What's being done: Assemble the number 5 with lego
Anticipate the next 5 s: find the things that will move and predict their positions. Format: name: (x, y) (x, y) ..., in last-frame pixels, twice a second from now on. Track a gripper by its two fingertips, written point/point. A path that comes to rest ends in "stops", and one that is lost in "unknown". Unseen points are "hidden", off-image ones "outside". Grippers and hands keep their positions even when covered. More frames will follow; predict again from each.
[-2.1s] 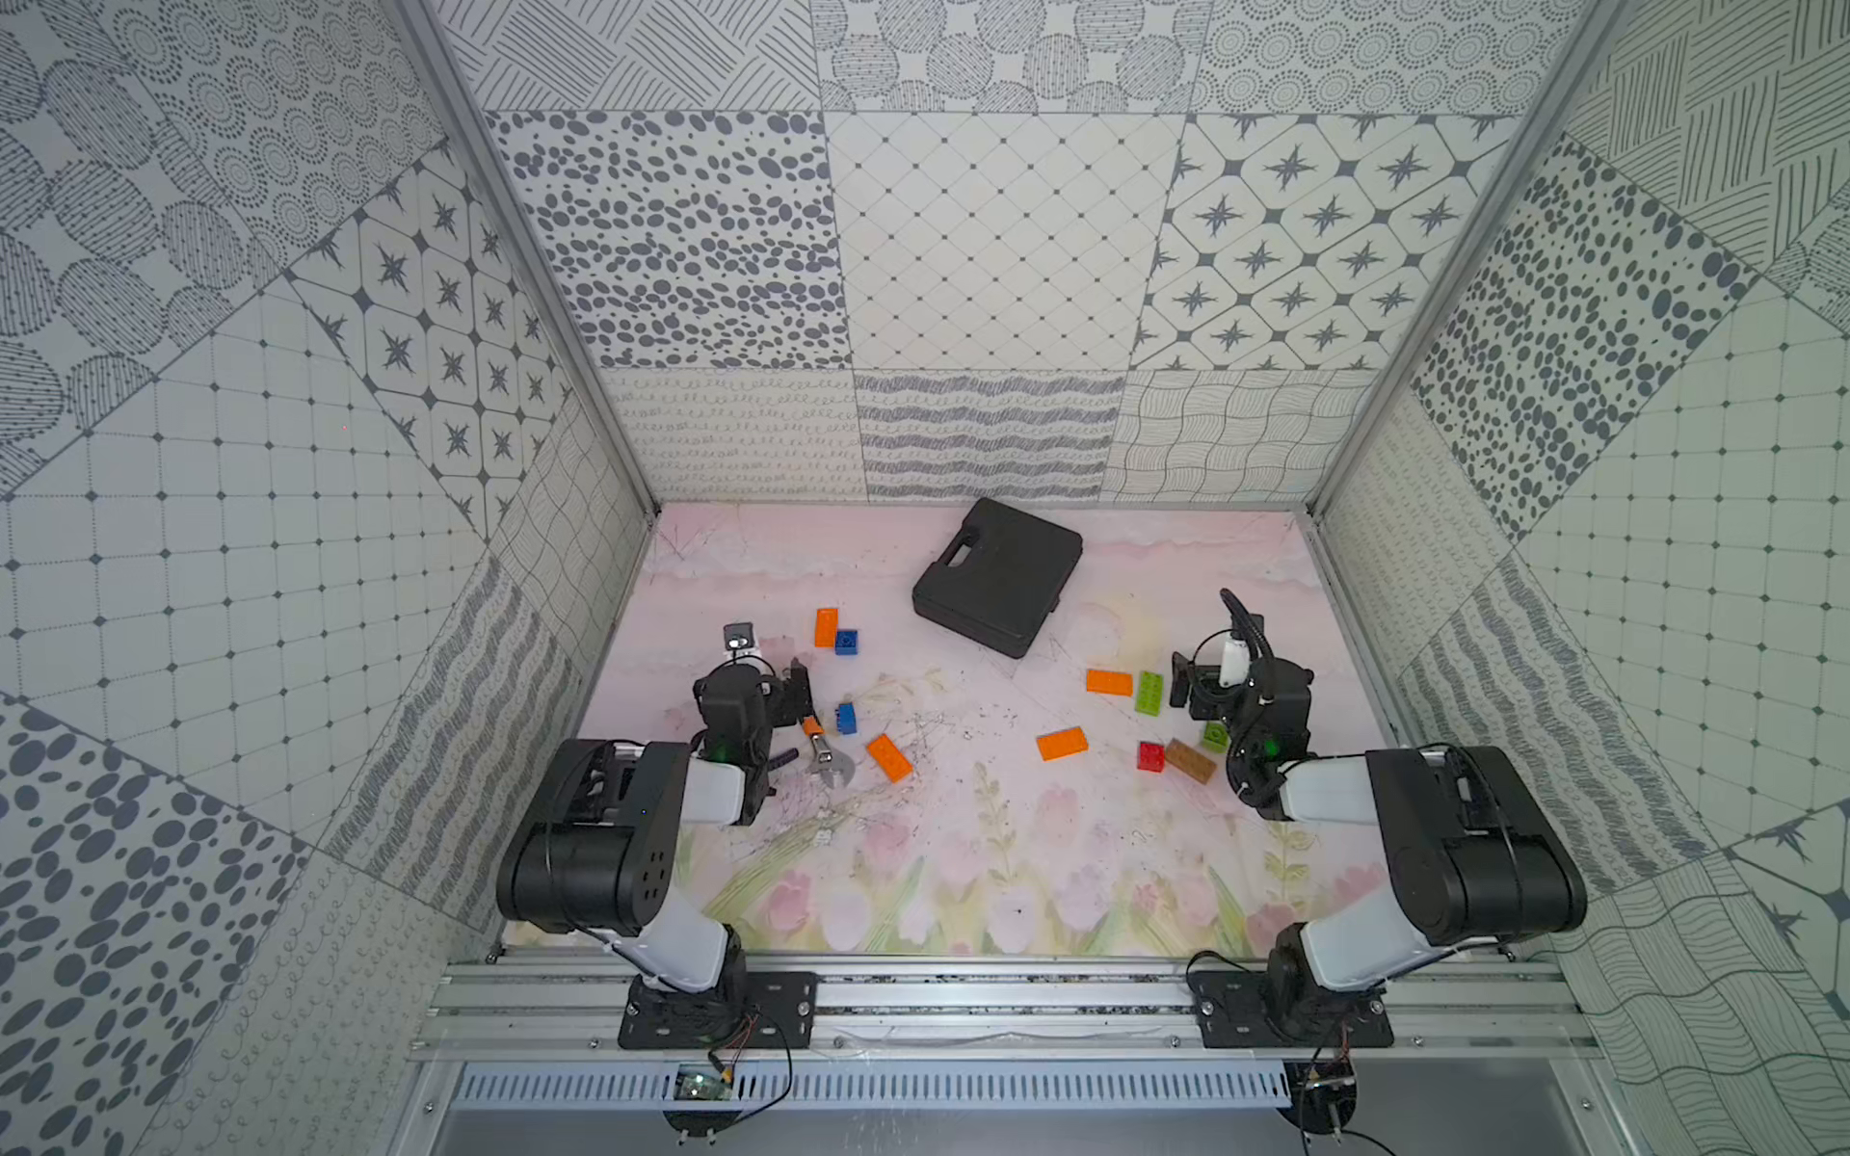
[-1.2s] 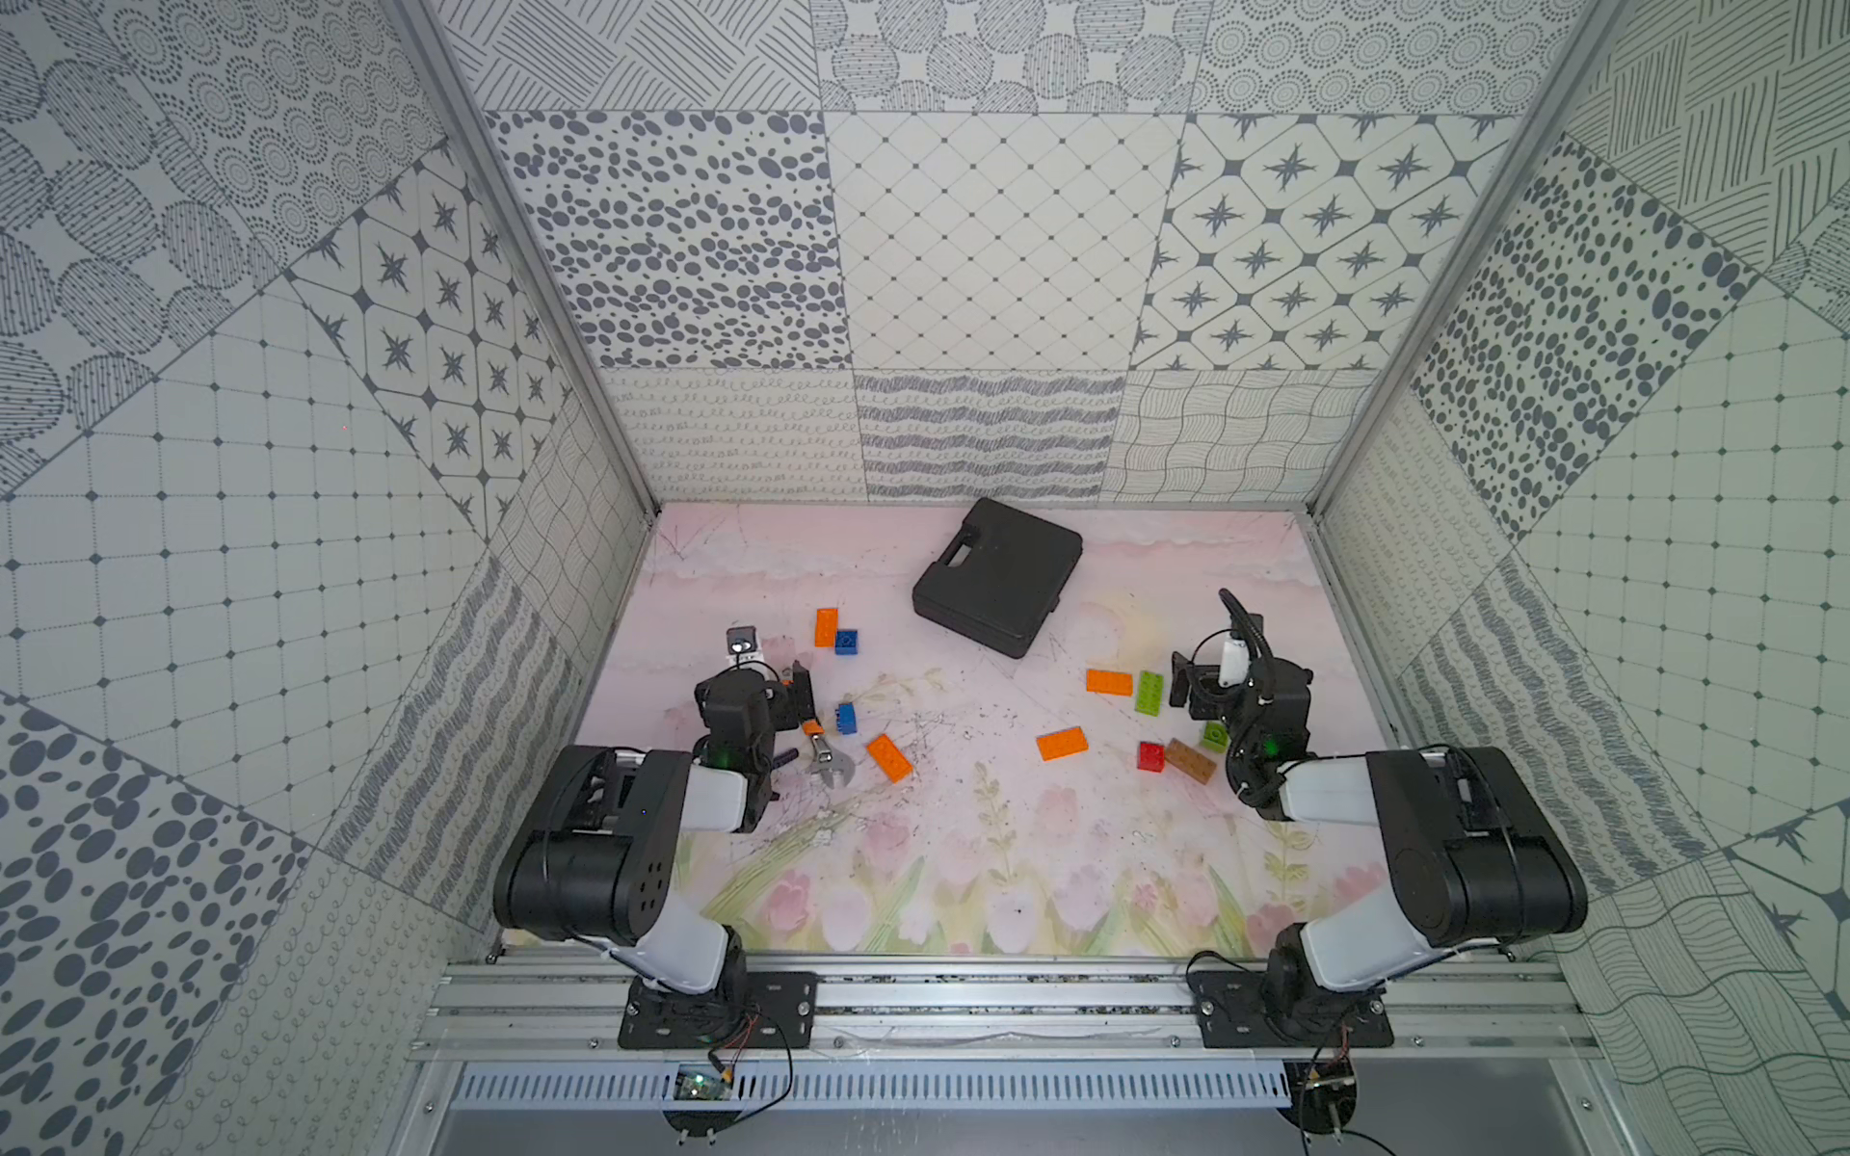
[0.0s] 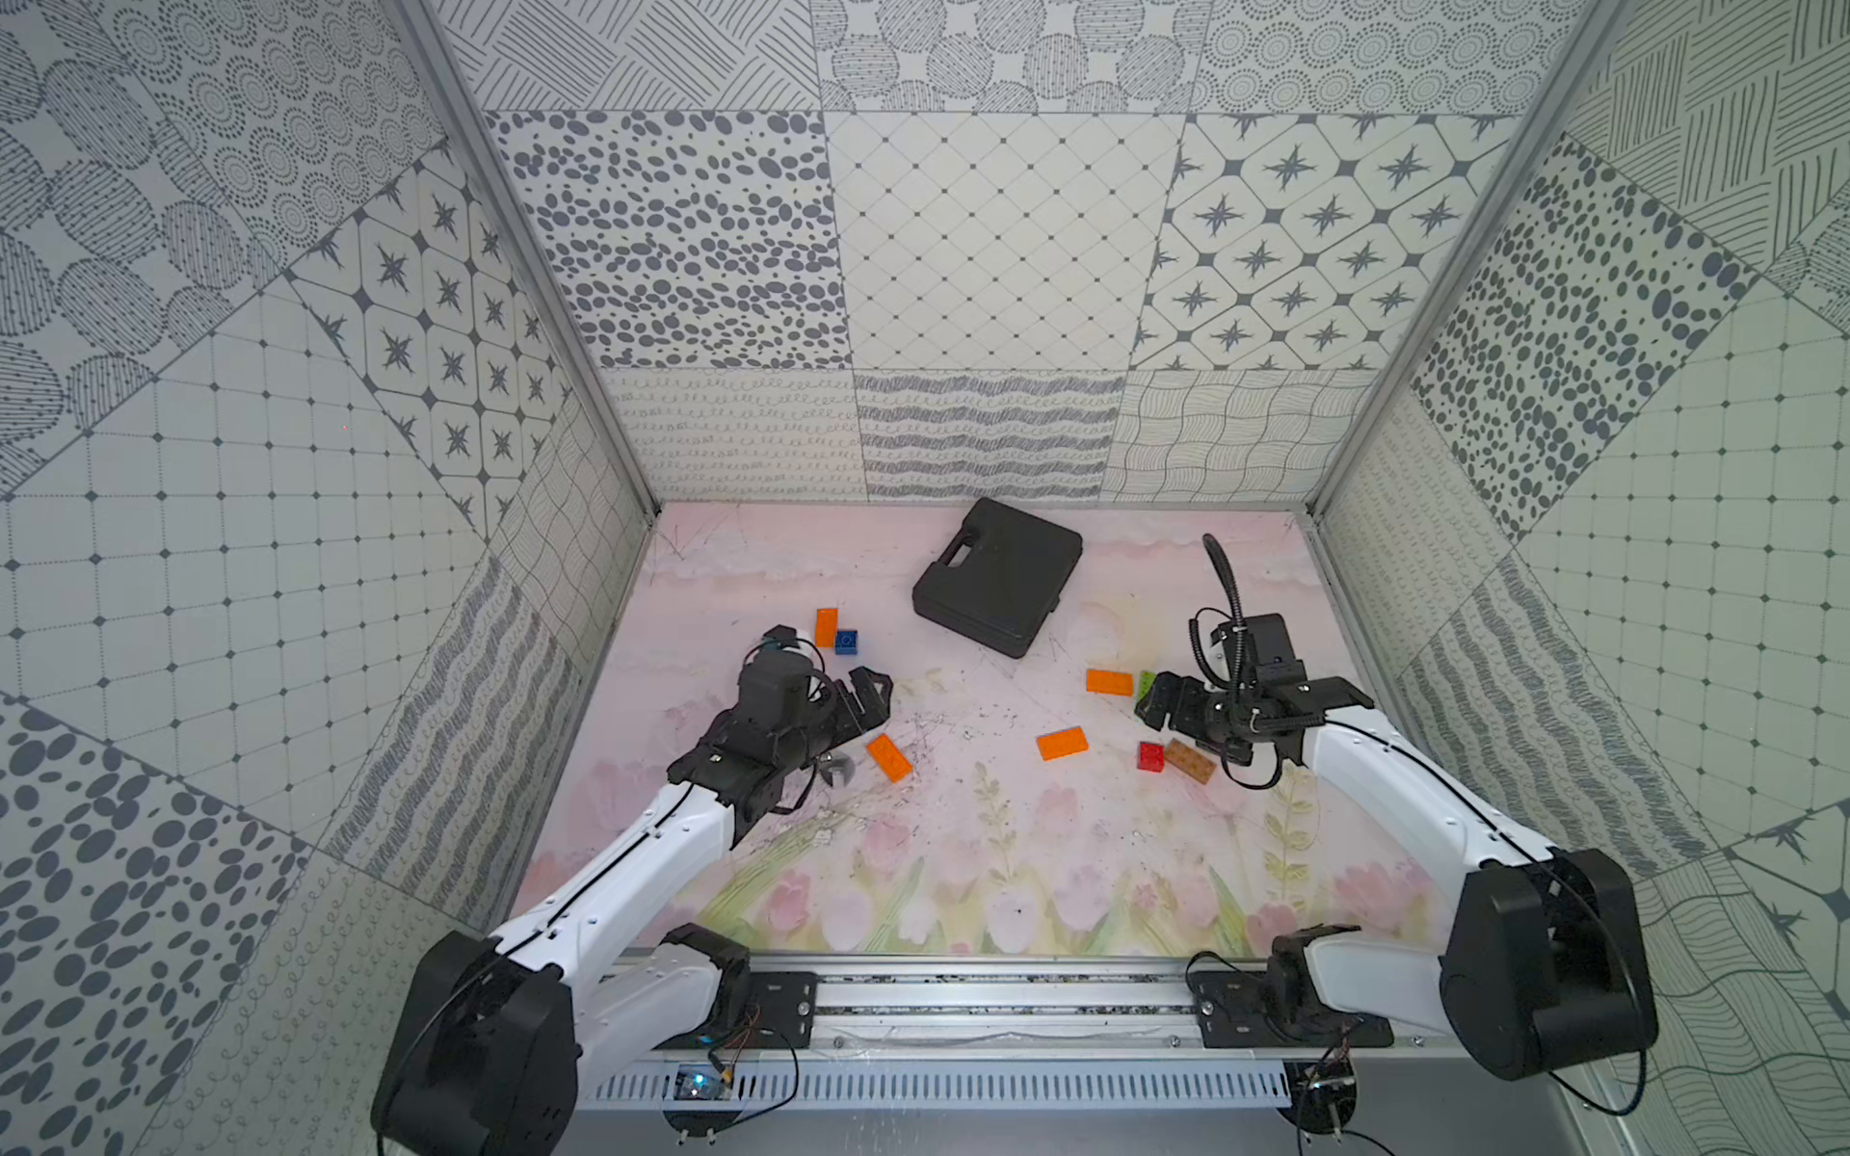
long orange brick: (1061, 743) (1061, 743) (1061, 743) (1061, 743) (1061, 743) (1061, 743) (1061, 743) hidden (1032, 798) stops
robot's left gripper: (832, 711)/(889, 683) (921, 766)/(987, 760) (906, 755)/(973, 749) (884, 757)/(953, 751) (877, 757)/(945, 749) (877, 758)/(945, 749) (875, 757)/(943, 747) (876, 763)/(941, 748) (882, 764)/(945, 749) (937, 755)/(1004, 753) (996, 764)/(1065, 778)
robot's right gripper: (1136, 709)/(1193, 734) (1073, 738)/(1134, 745) (1038, 738)/(1103, 734) (1032, 744)/(1097, 737) (1026, 747)/(1091, 739) (1031, 750)/(1087, 742) (1038, 747)/(1083, 744) (1007, 799)/(1054, 799) (1004, 793)/(1064, 797) (1122, 722)/(1168, 738) (1130, 742)/(1171, 753)

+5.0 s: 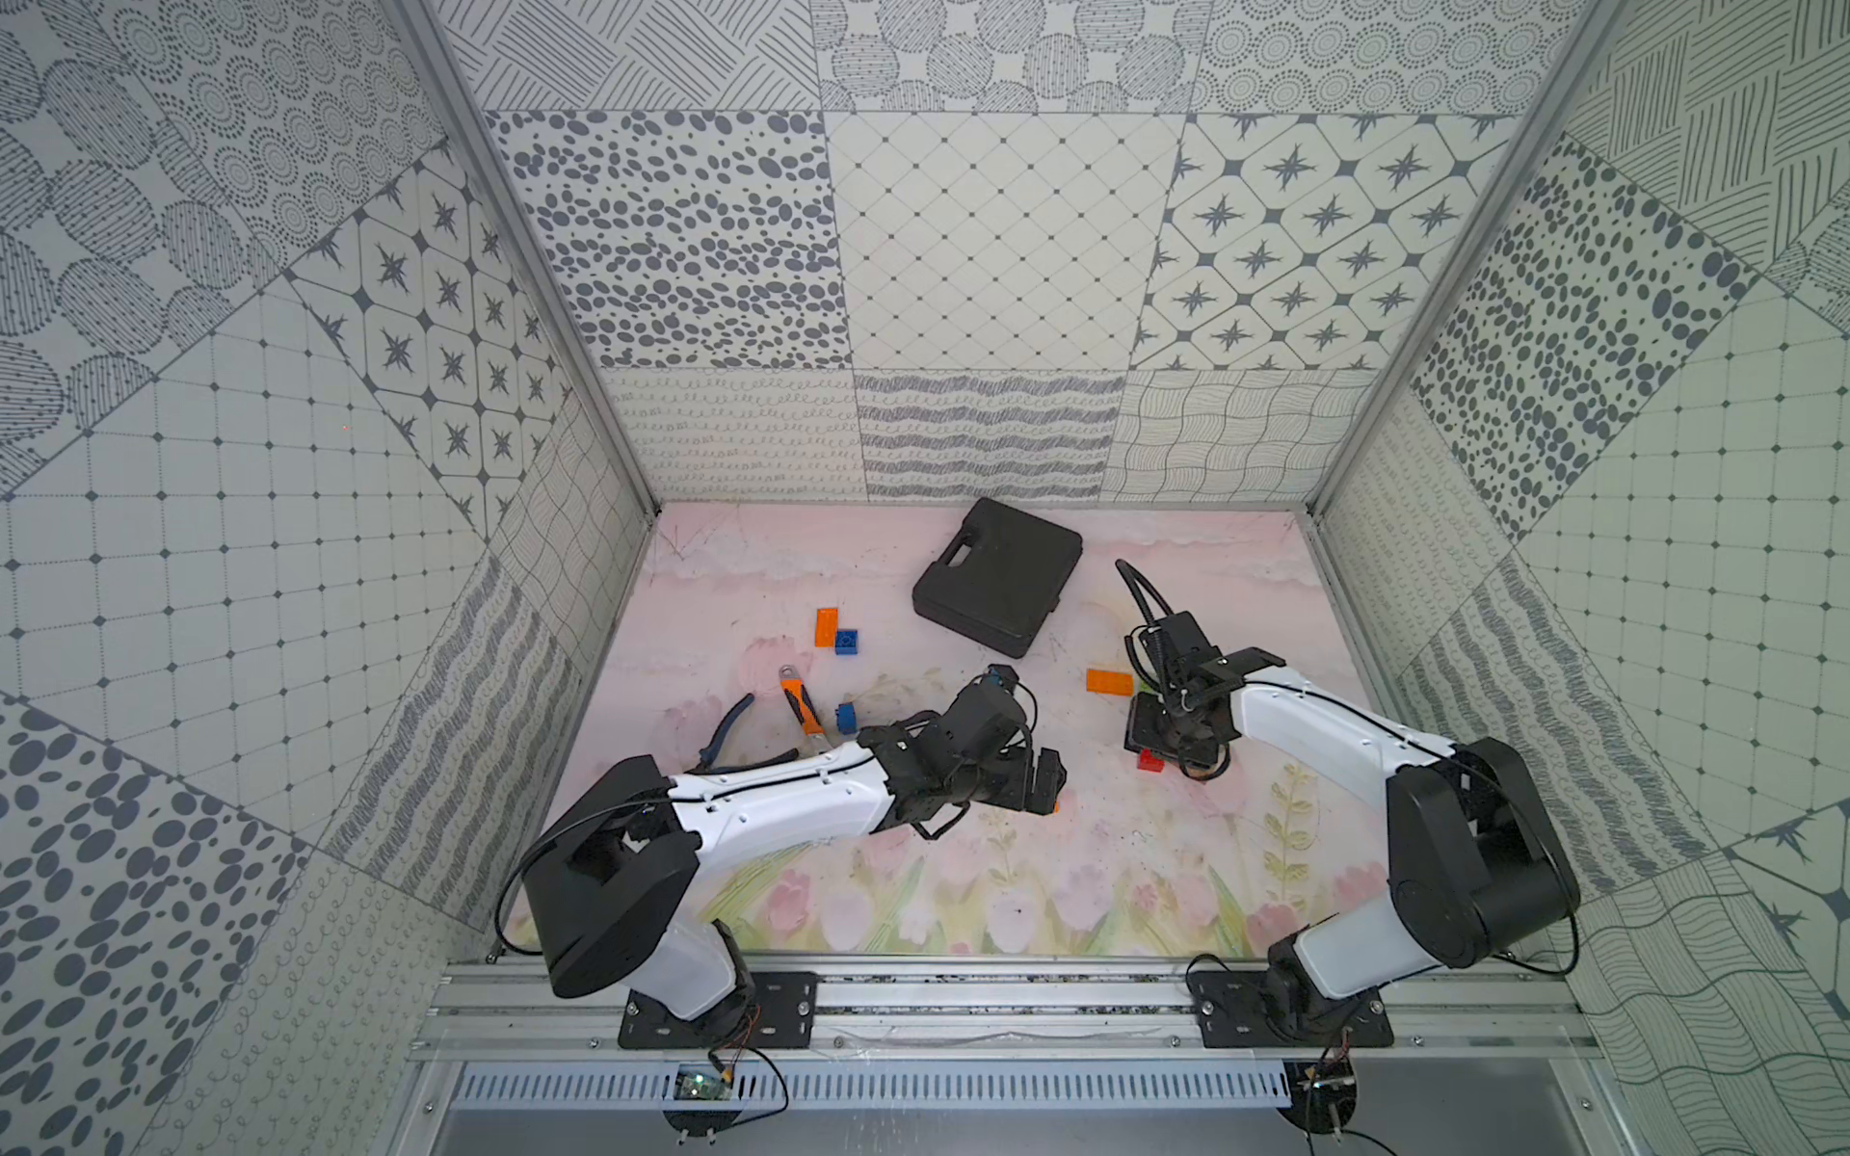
robot's left gripper: (996, 764)/(1065, 778) (997, 765)/(1066, 781) (996, 765)/(1065, 781) (995, 764)/(1064, 781) (971, 762)/(1042, 778) (919, 777)/(990, 786) (919, 772)/(989, 777) (918, 770)/(987, 774) (916, 771)/(986, 775) (925, 767)/(995, 771) (940, 761)/(1009, 767)
robot's right gripper: (1130, 742)/(1171, 753) (1133, 750)/(1162, 757) (1131, 753)/(1161, 761) (1133, 752)/(1157, 758) (1091, 767)/(1115, 770) (1037, 788)/(1062, 788) (1031, 789)/(1056, 790) (1028, 788)/(1053, 789) (1028, 795)/(1053, 795) (1039, 783)/(1064, 785) (1040, 787)/(1073, 788)

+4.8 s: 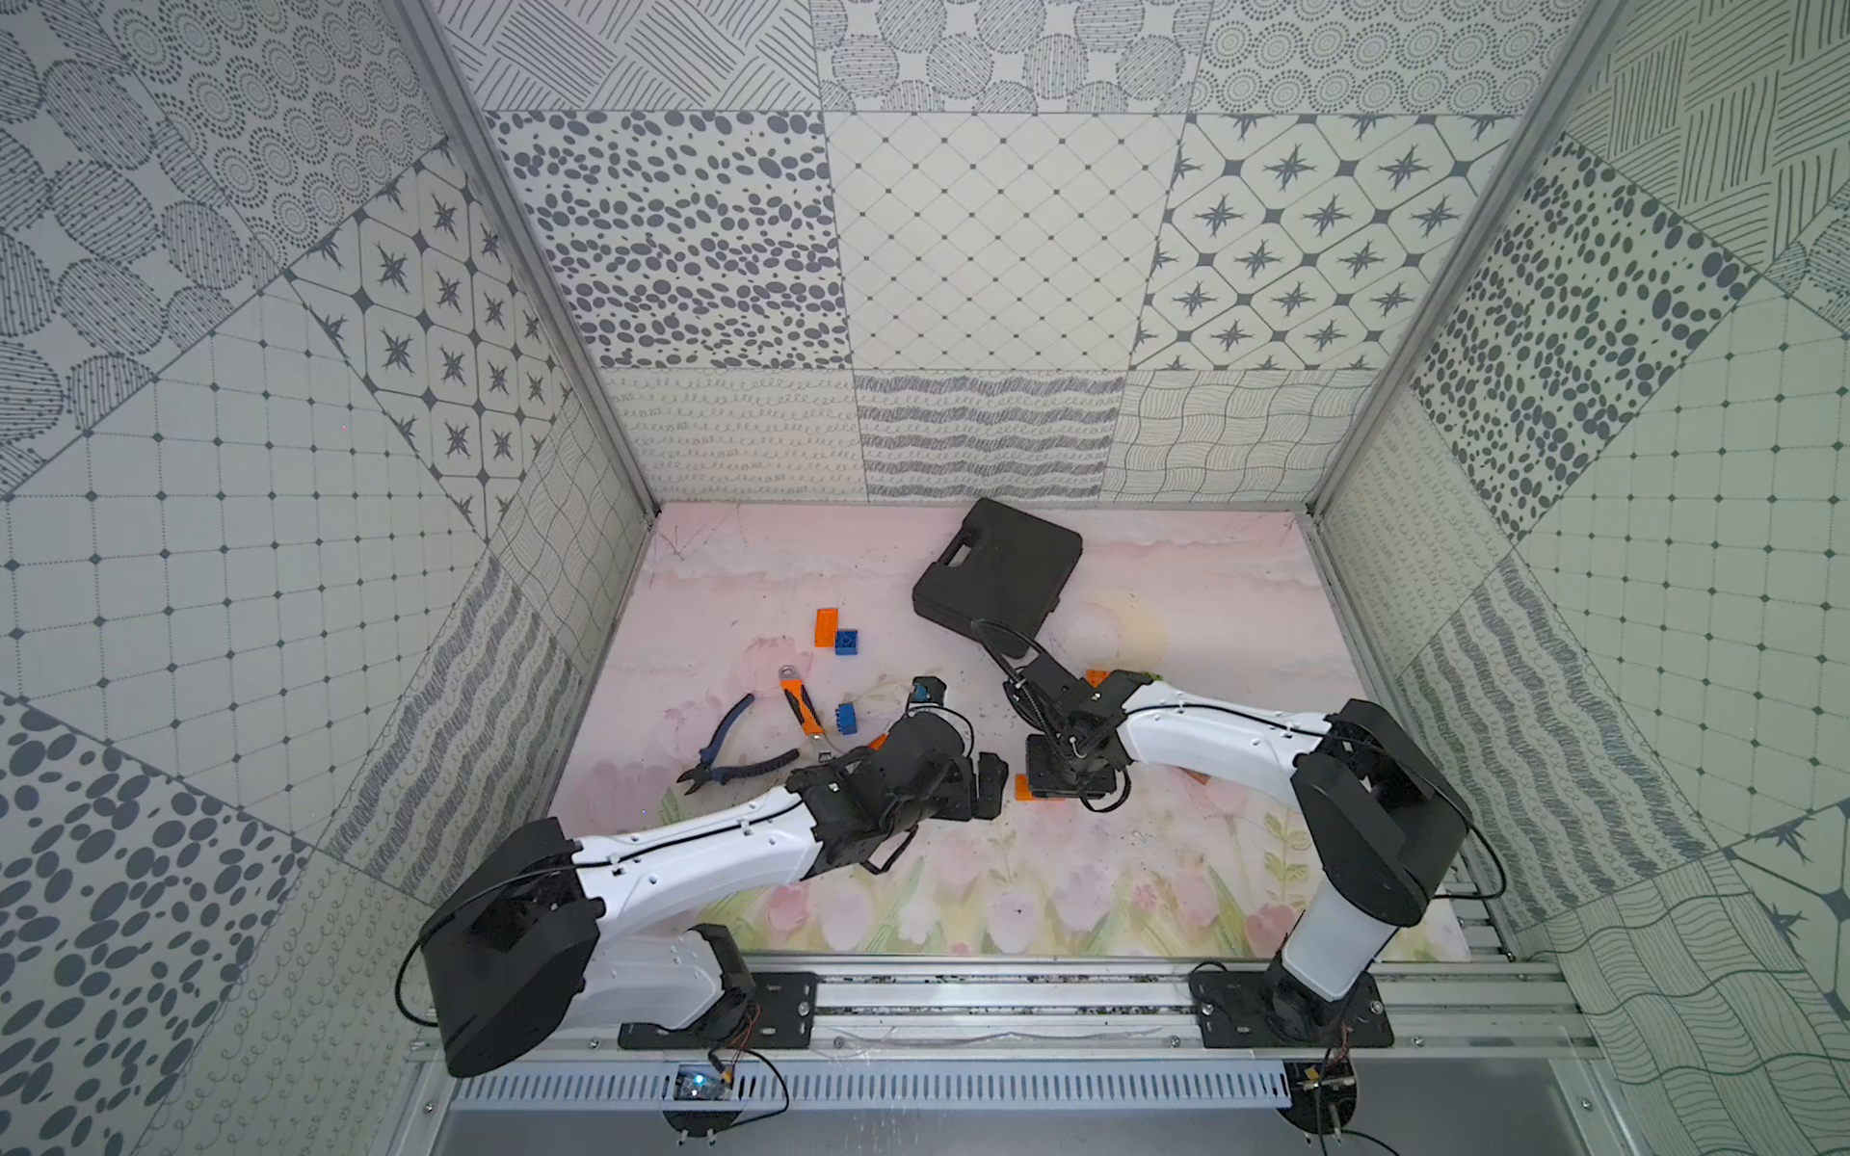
robot's left gripper: (936, 765)/(1005, 770) (943, 760)/(1013, 766) (947, 759)/(1017, 766) (946, 760)/(1016, 767) (949, 758)/(1018, 765) (953, 754)/(1022, 762) (950, 754)/(1019, 762) (945, 751)/(1015, 758) (937, 746)/(1008, 752) (952, 745)/(1021, 753) (996, 738)/(1065, 754)
robot's right gripper: (1038, 785)/(1067, 787) (1040, 788)/(1076, 789) (1046, 780)/(1071, 780) (1048, 787)/(1072, 788) (1047, 783)/(1070, 784) (1046, 784)/(1070, 785) (1045, 784)/(1068, 785) (1039, 777)/(1062, 778) (1033, 777)/(1070, 779) (1107, 751)/(1152, 764) (1151, 743)/(1214, 772)

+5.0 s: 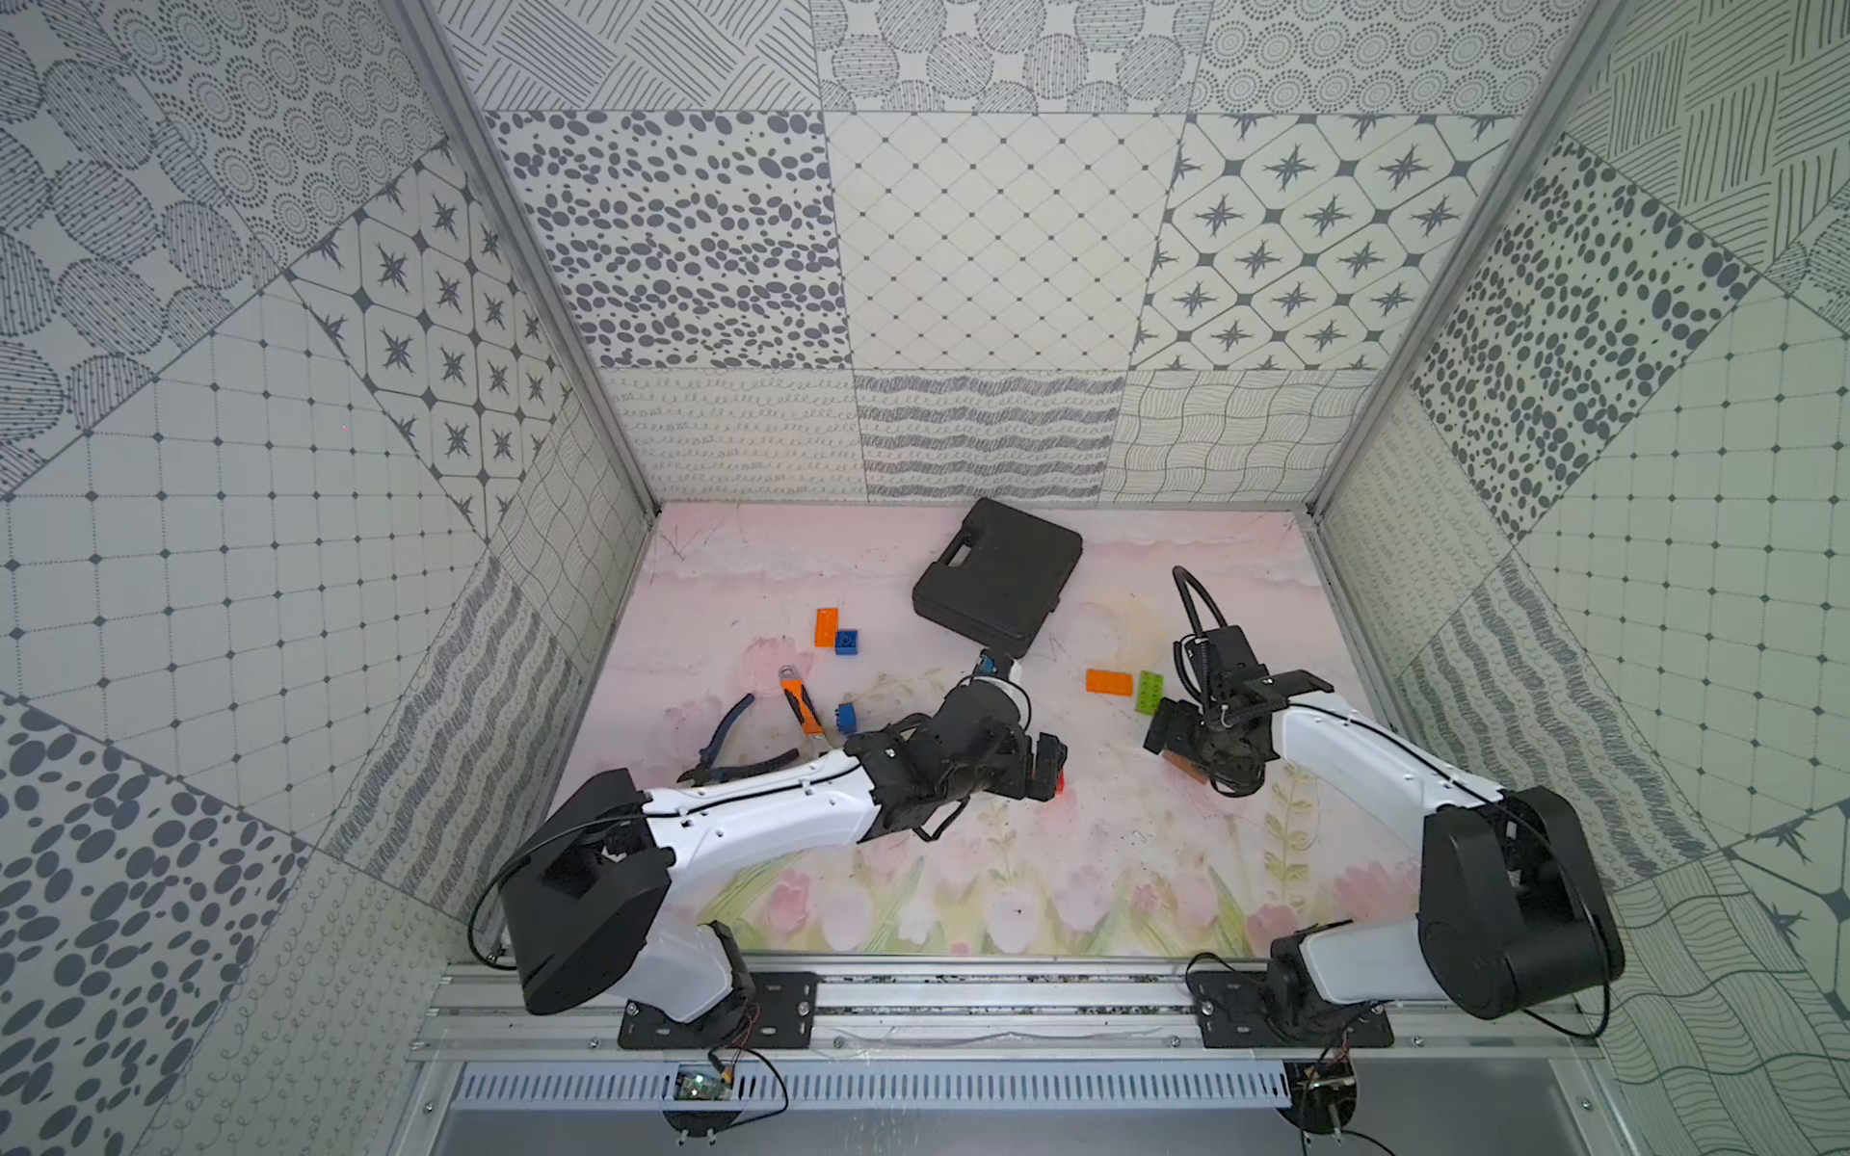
long brown brick: (1188, 760) (1188, 760) (1188, 762) (1160, 770) (1126, 774) (1119, 775) (1121, 775) (1117, 798) (1090, 831) (1076, 836) (1069, 835)
robot's left gripper: (996, 738)/(1065, 754) (1007, 744)/(1077, 765) (1007, 747)/(1076, 768) (1001, 752)/(1070, 772) (971, 751)/(1042, 769) (968, 746)/(1039, 763) (967, 746)/(1038, 763) (958, 744)/(1030, 759) (926, 755)/(998, 762) (900, 763)/(971, 763) (897, 766)/(967, 759)
robot's right gripper: (1151, 743)/(1214, 772) (1153, 745)/(1219, 778) (1158, 746)/(1215, 772) (1140, 754)/(1187, 769) (1089, 772)/(1146, 770) (1092, 763)/(1145, 774) (1096, 768)/(1144, 776) (1093, 784)/(1142, 790) (1068, 837)/(1118, 837) (1045, 834)/(1094, 833) (1045, 833)/(1095, 832)

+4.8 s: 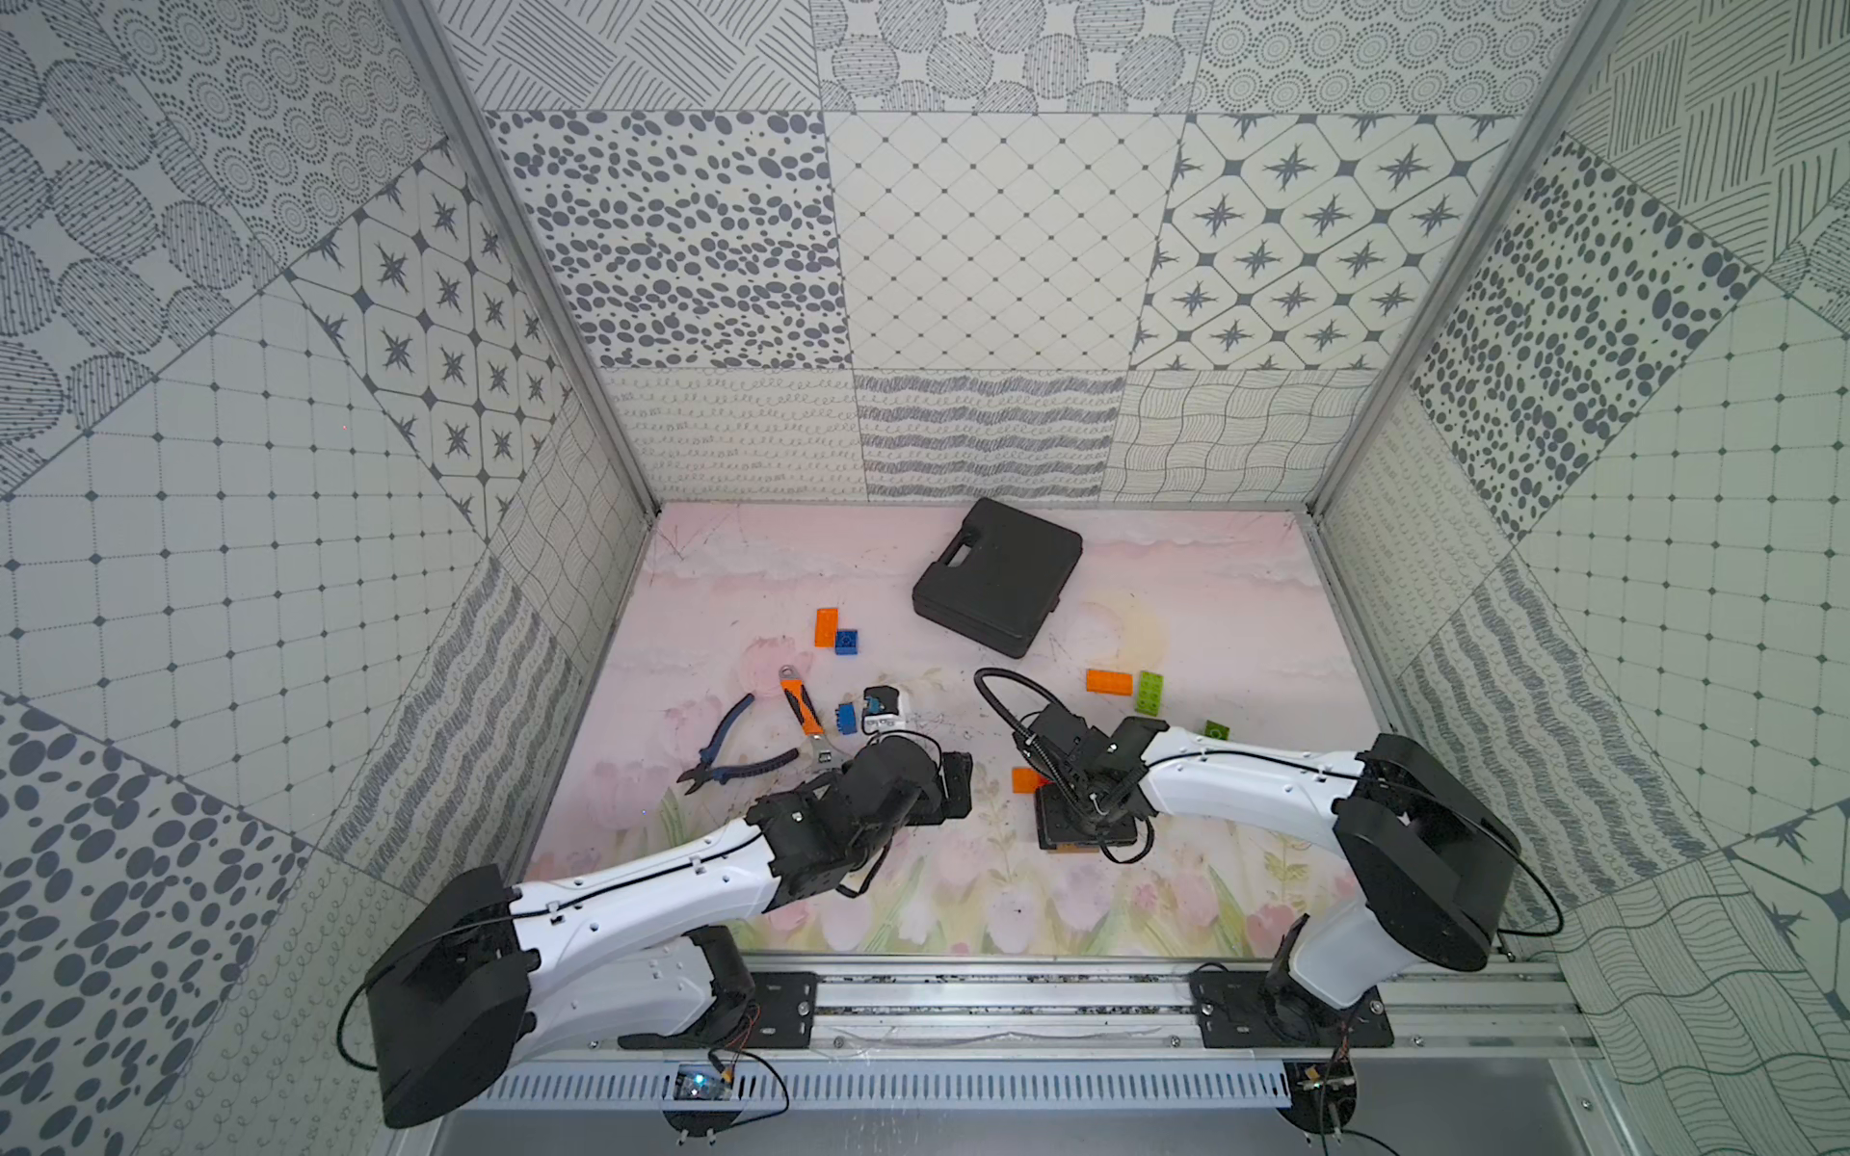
small lime green brick: (1214, 734) (1214, 734) (1214, 734) (1214, 734) hidden (1214, 734) (1205, 737) (1200, 749) (1188, 749) (1162, 750) (1075, 769)
robot's left gripper: (899, 764)/(969, 760) (893, 764)/(963, 755) (895, 763)/(965, 754) (924, 747)/(995, 745) (1011, 740)/(1083, 756) (1023, 752)/(1092, 772) (1023, 755)/(1092, 776) (1015, 760)/(1085, 781) (1011, 763)/(1081, 783) (1007, 760)/(1075, 781) (993, 749)/(1033, 775)
robot's right gripper: (1045, 833)/(1094, 832) (1045, 831)/(1095, 831) (1040, 825)/(1099, 828) (1097, 746)/(1157, 766) (1187, 717)/(1232, 743) (1186, 716)/(1225, 733) (1191, 724)/(1218, 735) (1189, 736)/(1211, 745) (1178, 744)/(1204, 754) (1152, 732)/(1173, 742) (1060, 762)/(1075, 772)

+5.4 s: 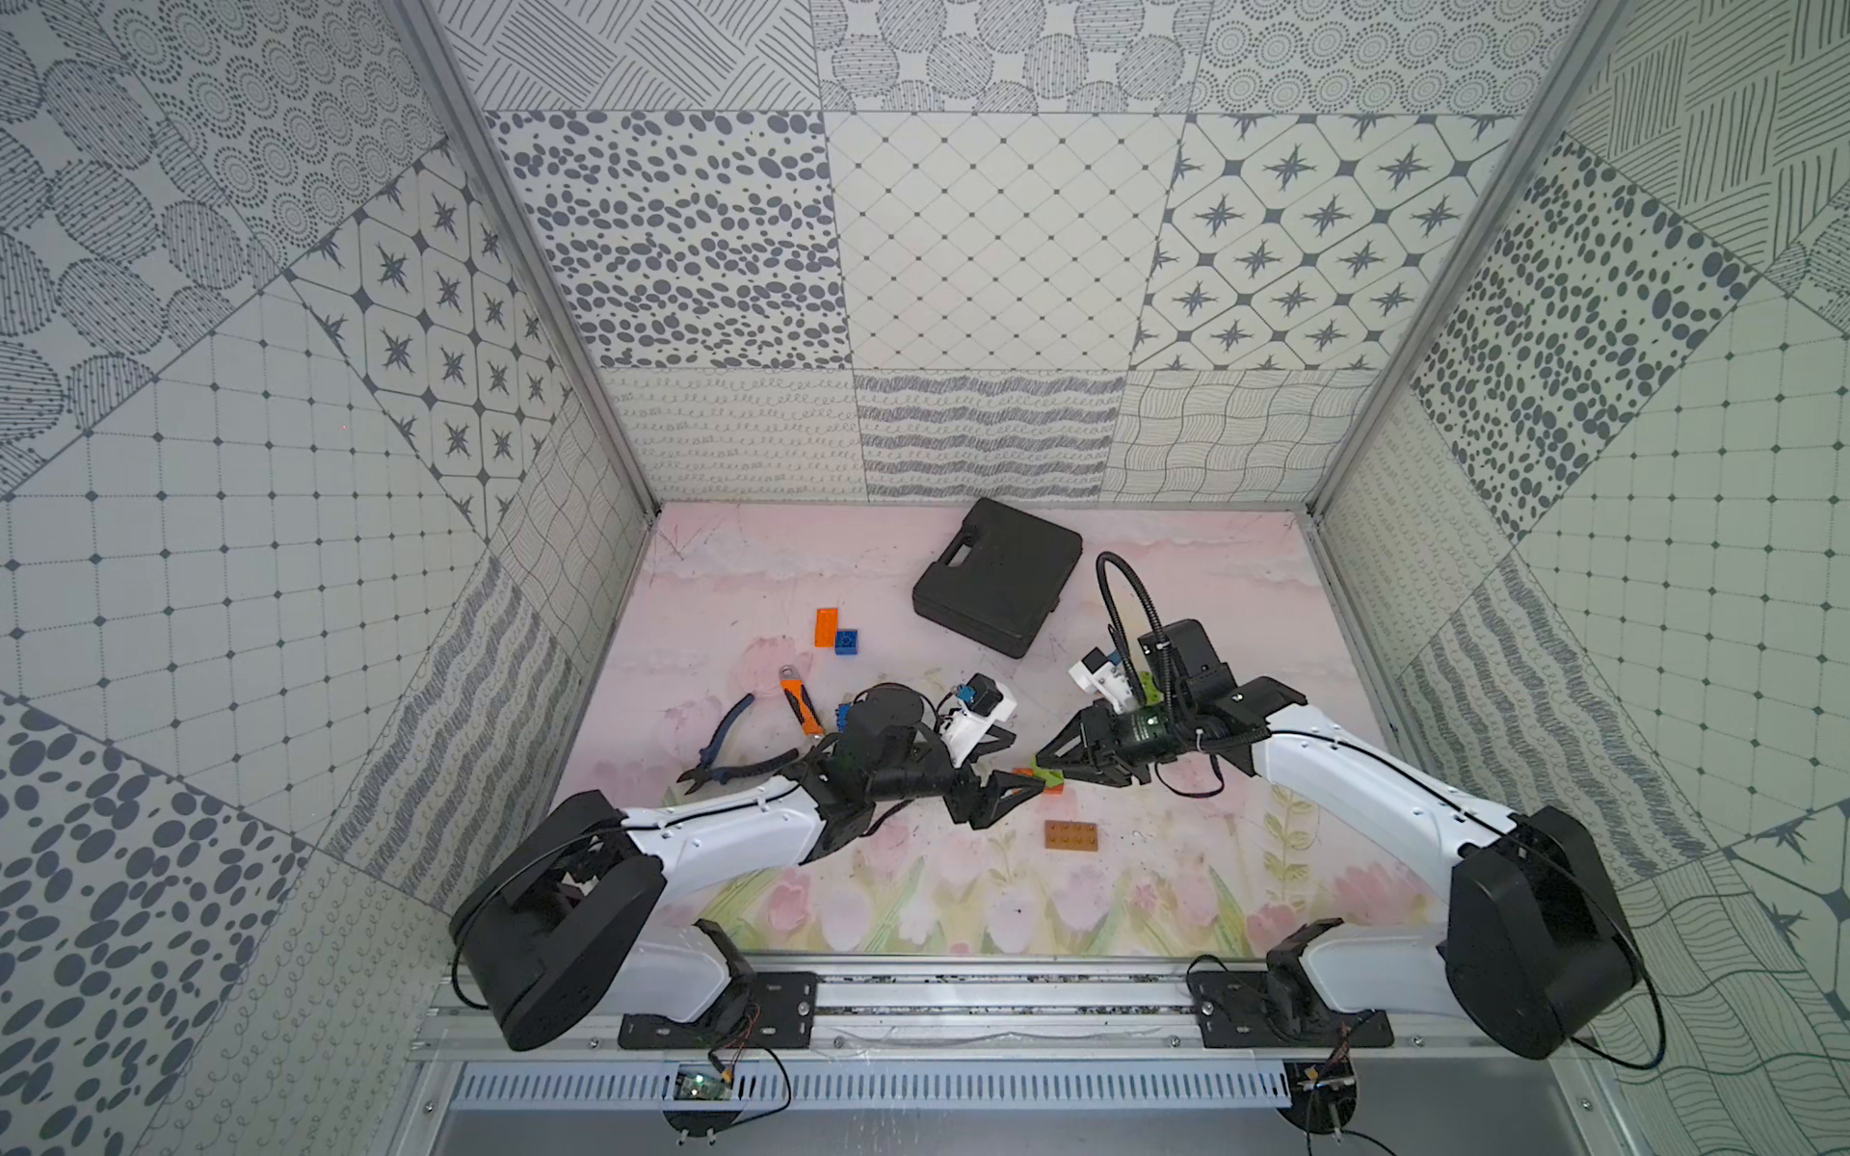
small lime green brick: (1049, 772) (1038, 769) (1033, 776) (1029, 777) (1029, 777) hidden hidden hidden (958, 857) (965, 857) (978, 855)
robot's left gripper: (1016, 741)/(1043, 787) (1035, 739)/(1050, 788) (1038, 756)/(1048, 802) (1037, 765)/(1042, 790) (1037, 773)/(1046, 800) (1019, 787)/(1032, 812) (972, 824)/(981, 851) (959, 846)/(967, 872) (962, 846)/(970, 871) (972, 841)/(983, 876) (987, 827)/(1006, 869)
robot's right gripper: (1037, 763)/(1050, 772) (1029, 764)/(1041, 773) (1024, 768)/(1036, 777) (1023, 770)/(1036, 780) (1067, 739)/(1097, 764) (1105, 766)/(1141, 796) (1101, 765)/(1141, 800) (1099, 765)/(1147, 806) stops

